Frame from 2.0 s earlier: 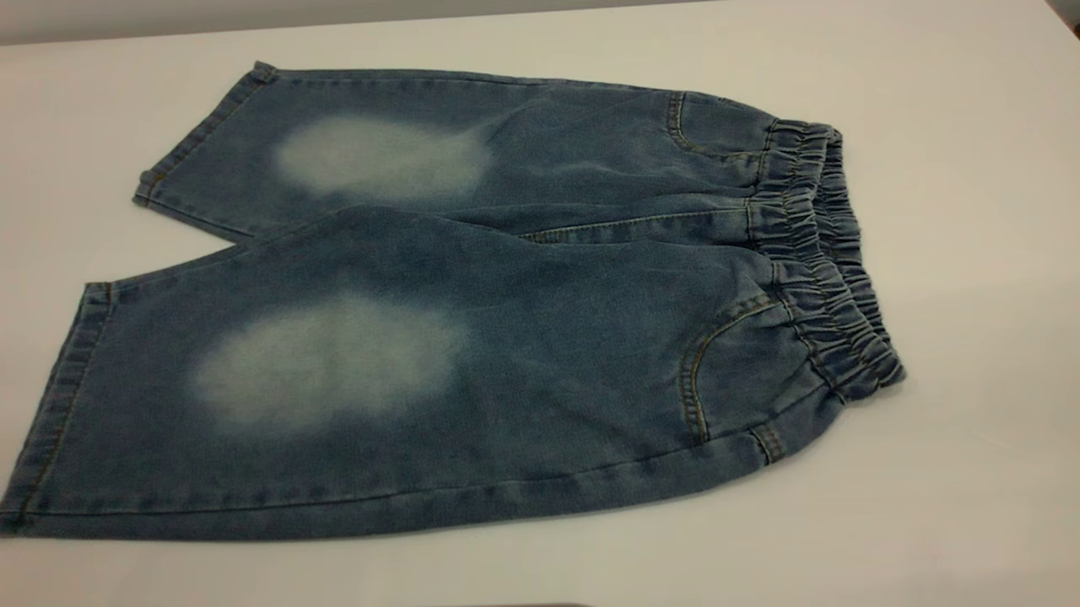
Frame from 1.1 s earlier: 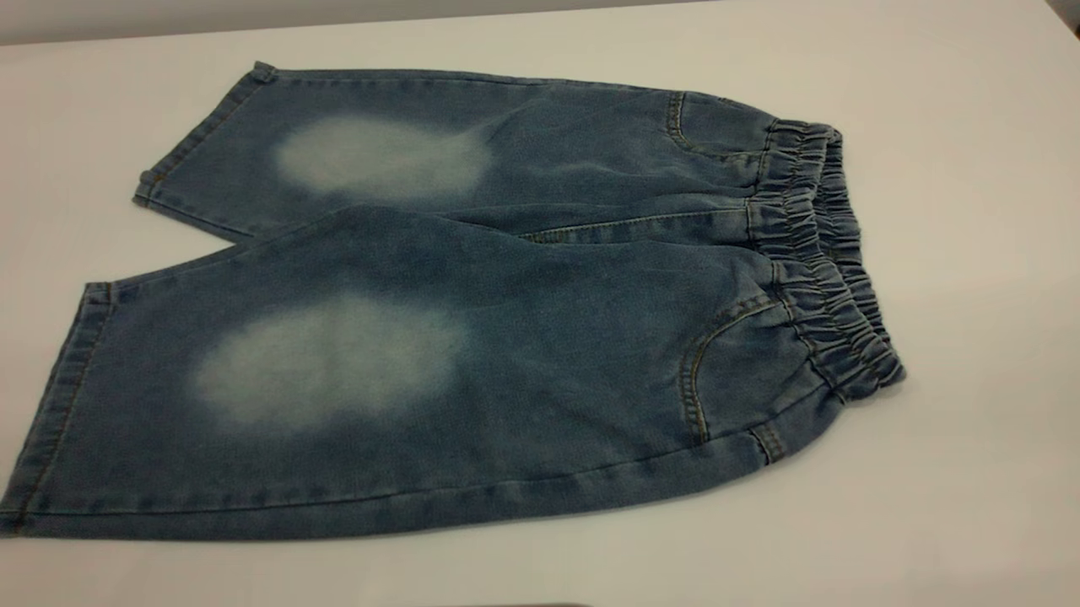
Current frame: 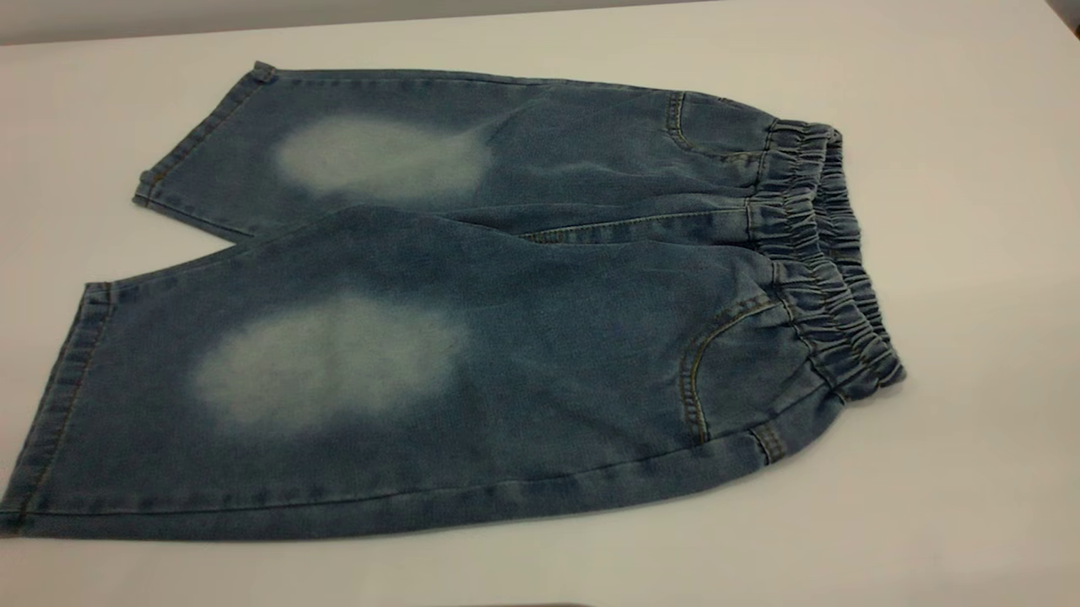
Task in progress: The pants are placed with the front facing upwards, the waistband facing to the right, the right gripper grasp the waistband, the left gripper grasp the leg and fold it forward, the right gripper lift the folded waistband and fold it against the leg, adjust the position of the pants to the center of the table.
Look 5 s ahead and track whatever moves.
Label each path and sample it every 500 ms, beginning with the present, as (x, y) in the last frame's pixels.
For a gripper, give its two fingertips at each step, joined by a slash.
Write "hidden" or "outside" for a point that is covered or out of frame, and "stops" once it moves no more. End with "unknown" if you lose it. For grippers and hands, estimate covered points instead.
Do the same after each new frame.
robot's left gripper: outside outside outside (4, 127)/(69, 129) (92, 194)/(155, 201) (92, 192)/(156, 199) (92, 192)/(156, 199) (92, 192)/(156, 199) (92, 209)/(153, 221) (94, 389)/(145, 417) (76, 435)/(120, 477)
robot's right gripper: outside outside outside (948, 279)/(1014, 315) (844, 347)/(899, 388) (805, 372)/(852, 413) (790, 345)/(823, 375) (806, 361)/(810, 363) (785, 327)/(788, 330) (839, 287)/(842, 291) (836, 280)/(839, 284)

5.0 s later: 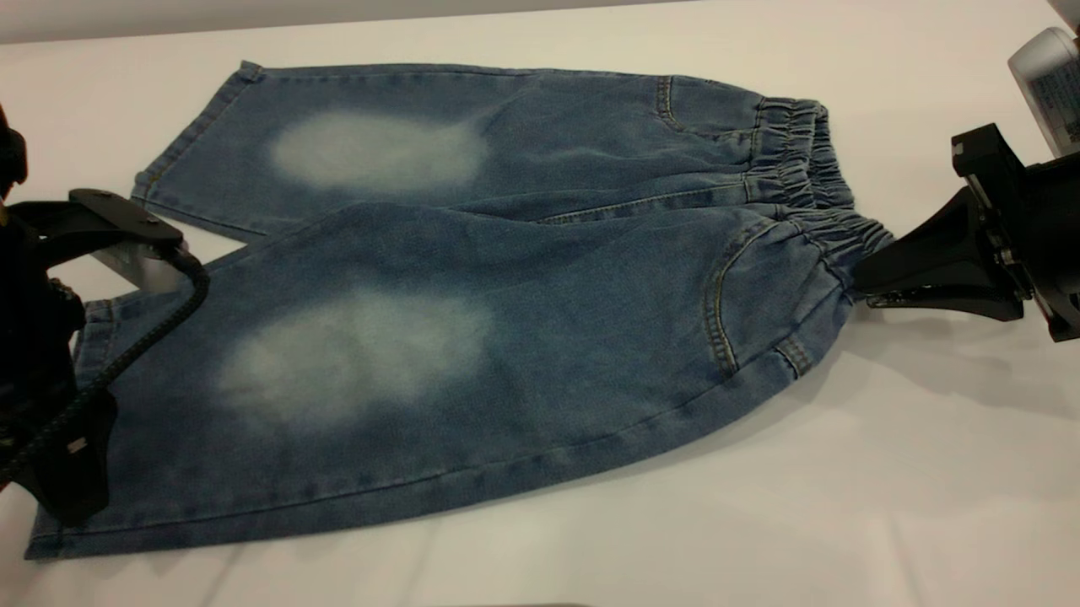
robot's left gripper: (78, 438)/(122, 480) (86, 465)/(128, 509) (99, 478)/(132, 513) (112, 496)/(123, 507) (94, 490)/(136, 530) (99, 508)/(125, 535) (107, 519)/(108, 520) (70, 407)/(76, 413) (61, 497)/(67, 548) (101, 515)/(108, 587) (117, 531)/(118, 597)

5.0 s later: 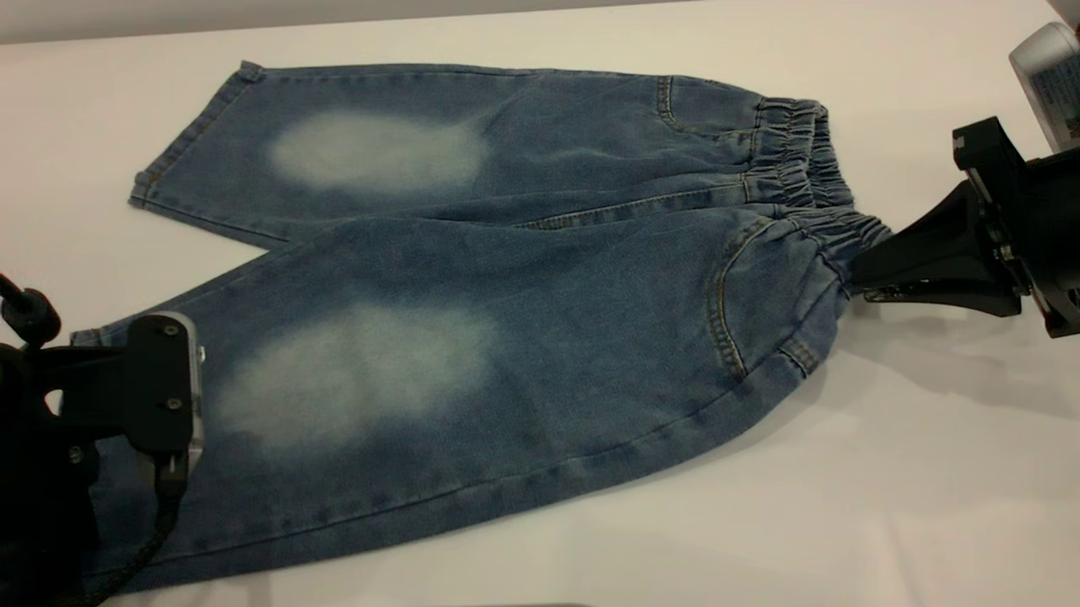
blue denim pants: (447, 312) (447, 312) (447, 311) (451, 308) (470, 304) (485, 281) (483, 216) (527, 206) (552, 204) (563, 194) (570, 195)
robot's left gripper: (117, 531)/(118, 597) (127, 536)/(128, 584) (131, 546)/(132, 577) (127, 497)/(128, 503) (44, 386)/(48, 392) outside (17, 55)/(23, 58) (204, 33)/(209, 35) (294, 53)/(298, 55) (313, 34)/(317, 36) (329, 49)/(333, 51)
robot's right gripper: (834, 275)/(837, 280) (831, 269)/(833, 274) (830, 268)/(833, 274) (820, 243)/(823, 249) (864, 252)/(867, 259) (895, 243)/(899, 253) (896, 156)/(899, 167) (887, 142)/(890, 151) (860, 161)/(863, 171) (868, 153)/(871, 164) (887, 170)/(891, 181)

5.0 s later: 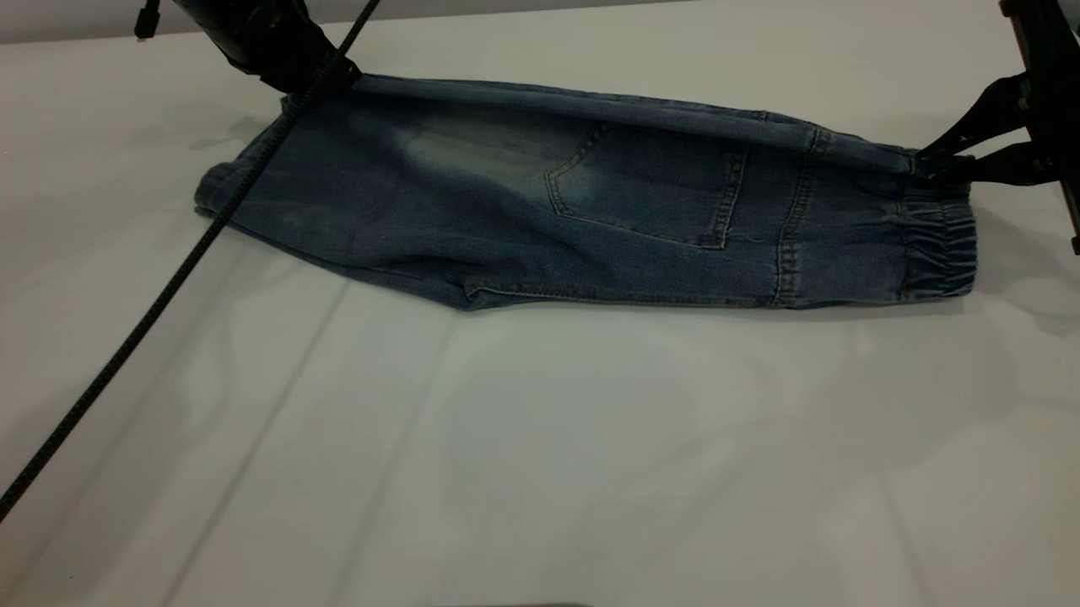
blue denim pants: (570, 196) (577, 187) (577, 189) (577, 190) (577, 191) (577, 191) (577, 191) (574, 190) (565, 184) (555, 173) (610, 171)
robot's left gripper: (330, 51)/(334, 53) (329, 40)/(347, 49) (302, 43)/(344, 60) (267, 66)/(310, 82) (342, 109)/(379, 120) (345, 119)/(382, 128) (345, 126)/(382, 135) (345, 126)/(382, 136) (365, 141)/(401, 151) (470, 184)/(505, 199) (583, 213)/(619, 232)
robot's right gripper: (888, 170)/(891, 182) (891, 138)/(896, 155) (869, 103)/(893, 164) (807, 59)/(826, 134) (798, 229)/(852, 285) (807, 275)/(869, 341) (877, 237)/(929, 301) (869, 208)/(912, 274) (878, 213)/(885, 225) (833, 62)/(833, 70) outside

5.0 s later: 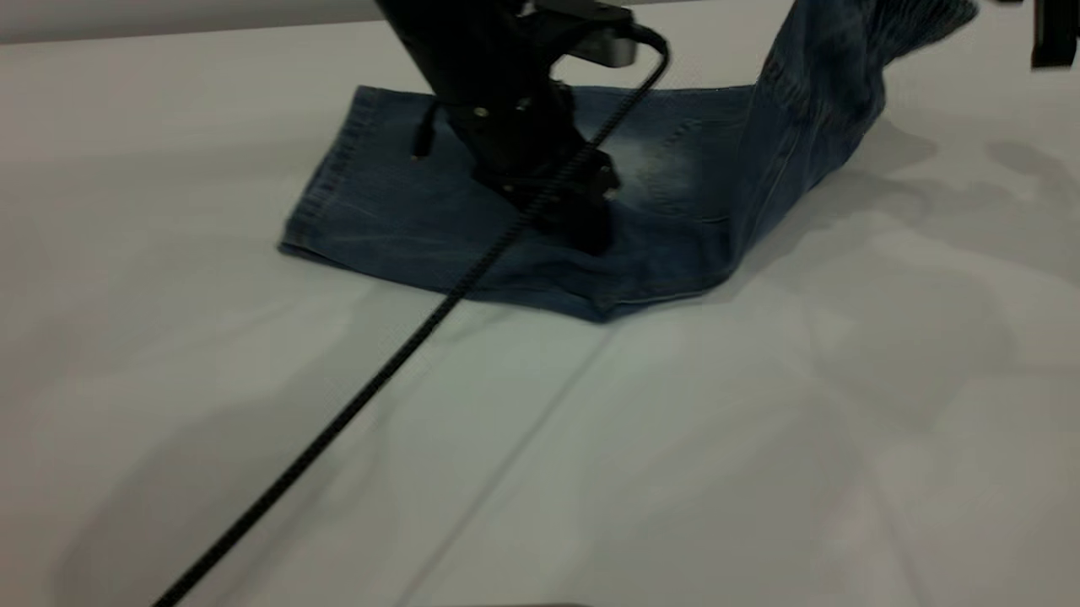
blue denim pants: (611, 170) (602, 176) (570, 176) (550, 181) (537, 184) (514, 187) (495, 185) (483, 185) (471, 185) (459, 201) (456, 206)
robot's left gripper: (575, 211)/(612, 230) (563, 145)/(601, 162) (412, 141)/(446, 163) (416, 230)/(448, 252) (413, 144)/(449, 165) outside outside outside outside outside outside
robot's right gripper: outside outside outside outside outside outside outside (380, 9)/(386, 12) (275, 52)/(286, 55) (223, 50)/(298, 68) (335, 128)/(409, 126)

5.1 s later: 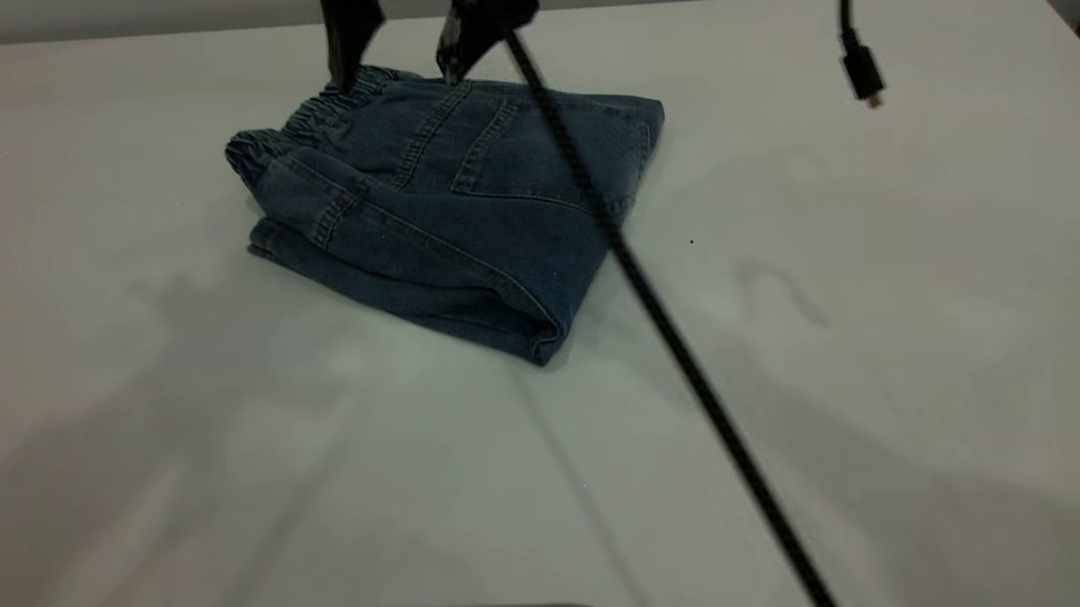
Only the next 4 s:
blue denim pants: (456, 206) (456, 206) (456, 206) (456, 206) (459, 206) (468, 210) (478, 214) (479, 223) (476, 231)
robot's right gripper: (349, 127)/(426, 120) (322, 163)/(404, 175) (289, 164)/(359, 192) (349, 183)/(414, 204) (369, 259)/(428, 280) (378, 278)/(441, 291) (421, 306)/(485, 299) (397, 345)/(458, 320) (341, 282)/(408, 259)

